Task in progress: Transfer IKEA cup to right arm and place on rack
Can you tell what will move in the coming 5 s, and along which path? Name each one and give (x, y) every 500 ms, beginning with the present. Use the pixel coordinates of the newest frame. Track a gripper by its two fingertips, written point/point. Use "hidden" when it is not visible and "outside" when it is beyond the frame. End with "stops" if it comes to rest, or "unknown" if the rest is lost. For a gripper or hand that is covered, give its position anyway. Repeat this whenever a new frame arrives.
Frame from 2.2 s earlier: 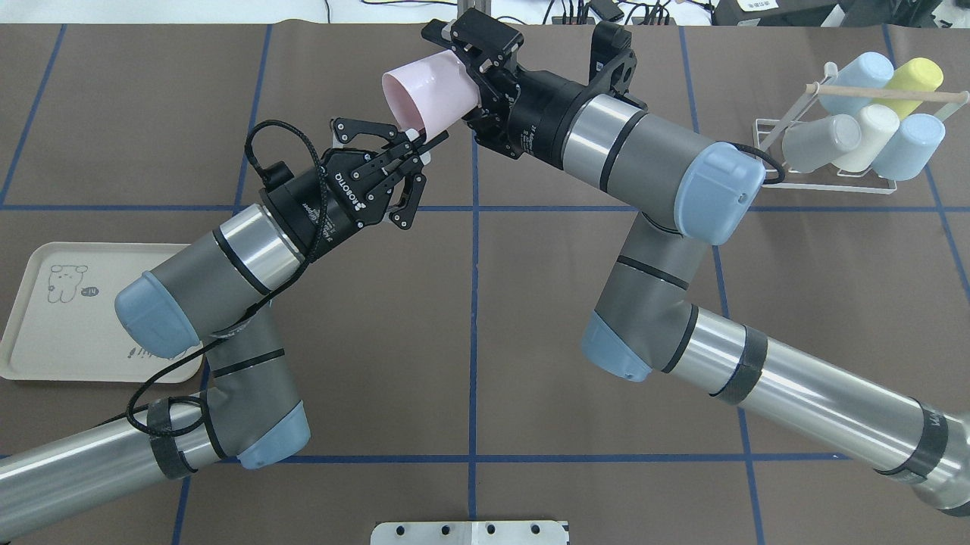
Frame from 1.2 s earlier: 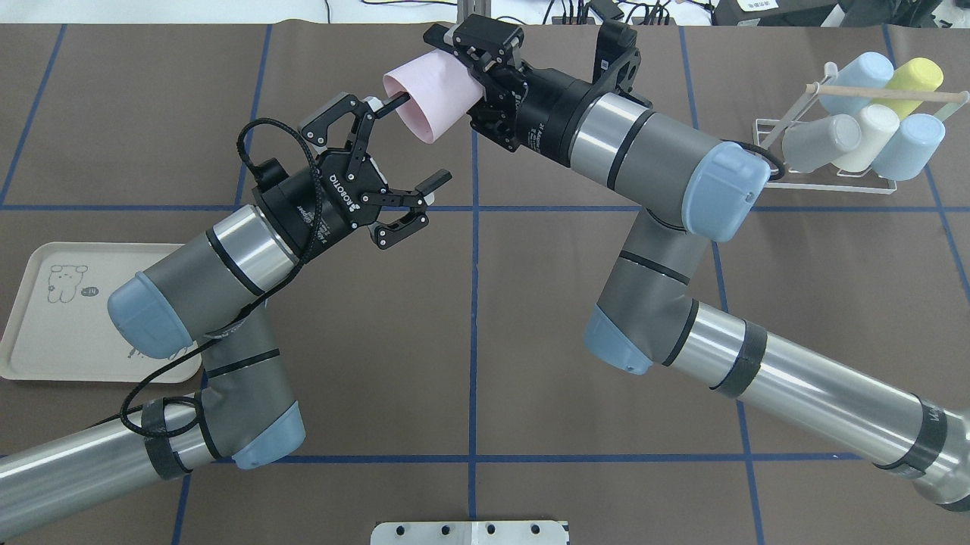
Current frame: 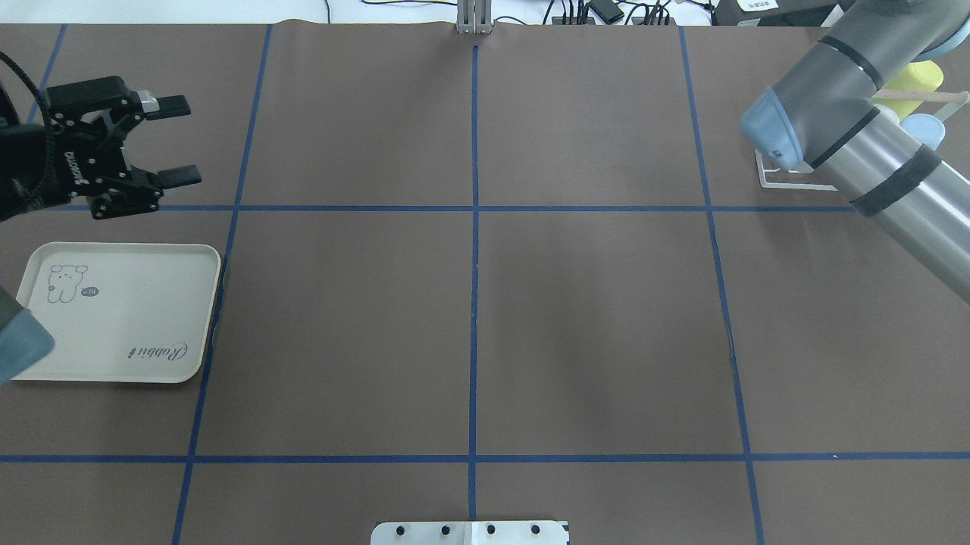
pink cup: hidden hidden hidden (831, 3) (833, 21) (837, 45) (841, 42) (845, 47) (850, 55) (844, 60) (831, 72)
robot's left gripper: (198, 170)/(187, 109) (62, 166)/(79, 132) outside/(21, 149) outside outside outside stops
robot's right gripper: outside outside outside outside outside (817, 11)/(859, 6) (827, 4)/(870, 0) (824, 19)/(866, 16) (829, 34)/(871, 30) (821, 39)/(863, 36) (810, 45)/(865, 39)

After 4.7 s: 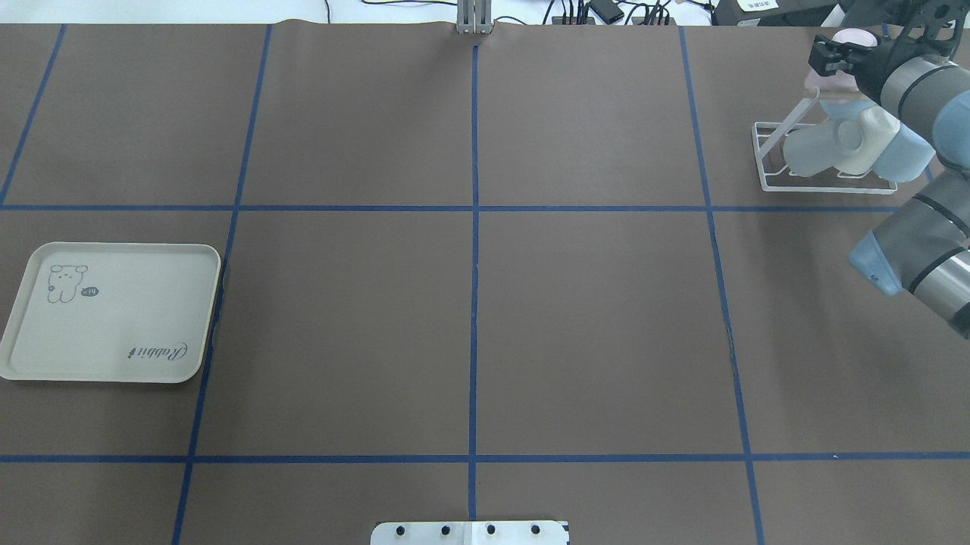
pink cup: (841, 62) (822, 80) (808, 94) stops
robot's right gripper: (818, 42)/(860, 38) (806, 42)/(864, 36) (856, 7)/(915, 3) (952, 24)/outside outside outside outside outside outside outside outside

